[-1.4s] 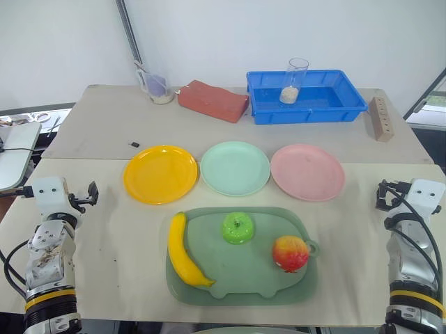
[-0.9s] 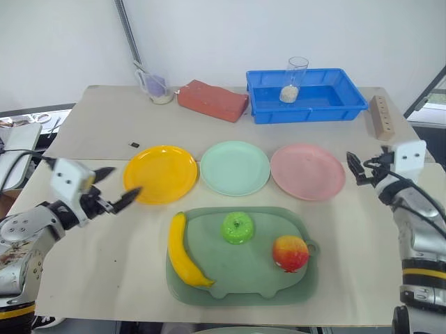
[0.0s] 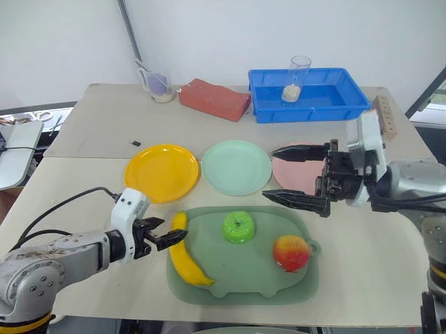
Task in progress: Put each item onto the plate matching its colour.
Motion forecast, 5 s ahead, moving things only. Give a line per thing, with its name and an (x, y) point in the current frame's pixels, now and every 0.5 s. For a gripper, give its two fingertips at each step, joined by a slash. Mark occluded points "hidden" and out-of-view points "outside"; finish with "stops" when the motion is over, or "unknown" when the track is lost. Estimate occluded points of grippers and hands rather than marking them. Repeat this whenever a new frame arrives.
yellow banana: (183, 255) (168, 225) (149, 187) (153, 169) (152, 171) (156, 171) stops
green apple: (240, 228) (240, 228) (240, 228) (240, 228) (240, 228) (240, 228) (240, 228) (241, 226) (226, 159) (235, 164) (239, 166)
left gripper: (188, 232)/(164, 221) (178, 202)/(158, 195) (158, 167)/(145, 163) (160, 153)/(148, 148) (171, 145)/(149, 139) (212, 216)/(208, 184) (236, 245)/(238, 208) (242, 236)/(241, 211) (231, 167)/(222, 145) (237, 167)/(227, 141) (227, 214)/(229, 178)
right gripper: (262, 193)/(272, 153) (250, 194)/(255, 151) (240, 196)/(245, 152) (212, 179)/(223, 140) (219, 179)/(231, 144) (258, 204)/(267, 169) (275, 232)/(283, 195) (275, 235)/(283, 196) (266, 182)/(285, 150) (274, 192)/(292, 163) (291, 236)/(298, 202)

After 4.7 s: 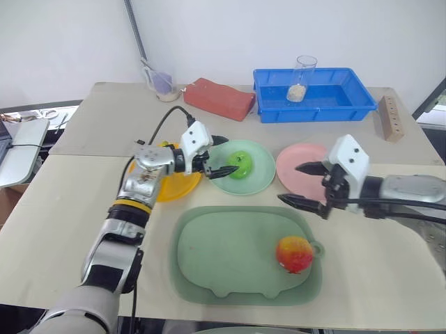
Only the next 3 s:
red-yellow pomegranate: (293, 253) (293, 253) (293, 250) (300, 223) (319, 169) stops
left gripper: (239, 167)/(229, 140) (220, 246)/(229, 203) (226, 260)/(237, 213) (235, 231)/(238, 190) (255, 183)/(243, 152) (178, 164)/(158, 146) (86, 143)/(56, 141)
right gripper: (277, 196)/(295, 168) (300, 263)/(300, 224) (290, 266)/(291, 230) (296, 230)/(298, 207) (311, 168)/(327, 158) (338, 161)/(365, 152) (378, 156)/(411, 153)

